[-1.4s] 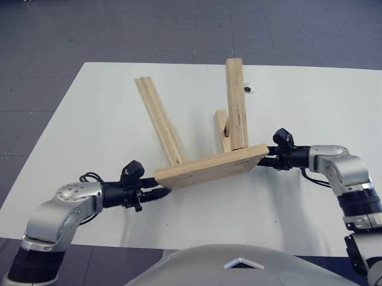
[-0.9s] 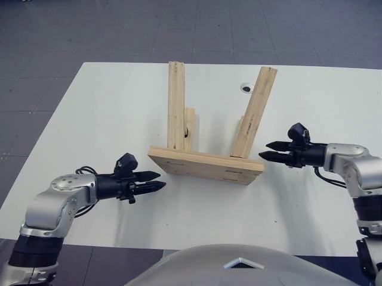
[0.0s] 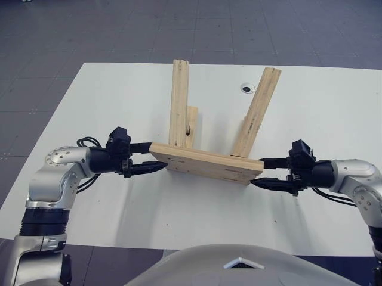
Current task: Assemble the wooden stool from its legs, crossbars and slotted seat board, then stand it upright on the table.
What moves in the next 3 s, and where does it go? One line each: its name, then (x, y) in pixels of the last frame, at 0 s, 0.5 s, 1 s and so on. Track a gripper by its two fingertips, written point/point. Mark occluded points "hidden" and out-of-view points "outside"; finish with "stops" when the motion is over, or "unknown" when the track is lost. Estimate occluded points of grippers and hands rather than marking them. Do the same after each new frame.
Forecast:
wooden stool: (214, 134) (211, 133) (209, 103) (207, 74) (211, 66) (212, 66) (214, 68)
left gripper: (168, 164)/(163, 147) (167, 170)/(165, 157) (158, 101)/(158, 105) (150, 32)/(150, 53) (112, 10)/(122, 32) outside outside
right gripper: (250, 181)/(252, 162) (249, 170)/(254, 158) (250, 100)/(255, 104) (250, 30)/(257, 51) (279, 3)/(275, 28) outside outside

